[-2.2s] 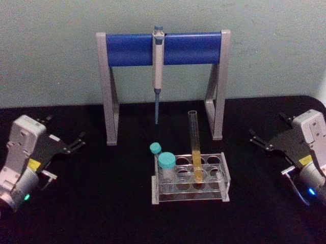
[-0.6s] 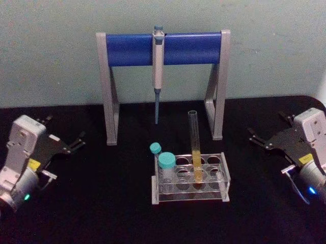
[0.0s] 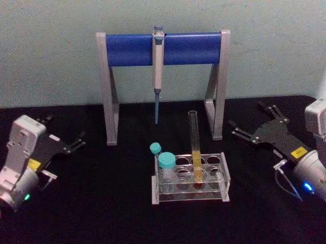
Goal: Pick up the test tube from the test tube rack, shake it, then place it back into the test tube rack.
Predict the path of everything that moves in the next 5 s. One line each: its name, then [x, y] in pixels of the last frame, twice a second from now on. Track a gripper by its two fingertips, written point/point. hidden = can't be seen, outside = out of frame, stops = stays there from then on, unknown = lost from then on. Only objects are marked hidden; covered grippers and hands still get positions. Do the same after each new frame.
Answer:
glass test tube with yellow liquid: [196, 148] [196, 148] [196, 148] [196, 148] [196, 148] [196, 148] [197, 147] [198, 146] [199, 144] [203, 130] [208, 110]
robot's right gripper: [233, 121]/[261, 103] [204, 129]/[229, 108] [187, 128]/[209, 109] [182, 129]/[204, 112] [182, 130]/[204, 113] [182, 129]/[204, 113] [186, 125]/[199, 116] [191, 123]/[196, 119] [191, 123]/[196, 119] [196, 110]/[201, 106] [205, 86]/[211, 82]

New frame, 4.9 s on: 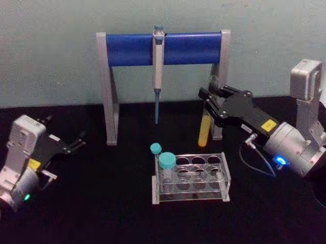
glass test tube with yellow liquid: [208, 111] [208, 107] [203, 111] [207, 119] [228, 115] [229, 100] [215, 104] [215, 112] [227, 102] [209, 103] [205, 124]
robot's right gripper: [204, 90]/[210, 85] [205, 86]/[211, 81] [198, 89]/[204, 84] [198, 99]/[204, 93] [225, 97]/[231, 91] [227, 77]/[234, 71] [213, 77]/[219, 73] [212, 99]/[217, 93] [223, 83]/[229, 77] [207, 78]/[213, 73] [201, 101]/[205, 95]

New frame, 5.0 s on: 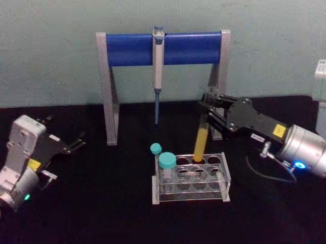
glass test tube with yellow liquid: [205, 124] [202, 118] [199, 113] [204, 120] [207, 123] [205, 128] [203, 133] [200, 138] [198, 143] [197, 146] [197, 147]
robot's right gripper: [201, 101]/[205, 95] [216, 85]/[222, 79] [200, 82]/[206, 76] [201, 99]/[206, 93] [205, 102]/[210, 97] [202, 108]/[207, 103] [198, 113]/[203, 107] [195, 118]/[200, 113] [192, 123]/[196, 117] [189, 127]/[194, 121] [189, 129]/[194, 123]

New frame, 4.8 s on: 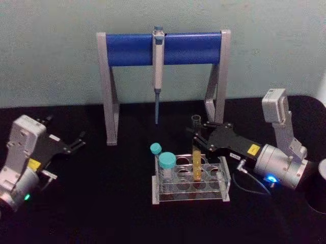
robot's right gripper: [189, 128]/[194, 123] [189, 128]/[194, 123] [190, 129]/[194, 124] [188, 130]/[195, 123] [183, 135]/[199, 117] [182, 136]/[201, 114] [206, 101]/[233, 83] [227, 118]/[256, 107] [227, 131]/[255, 121] stops

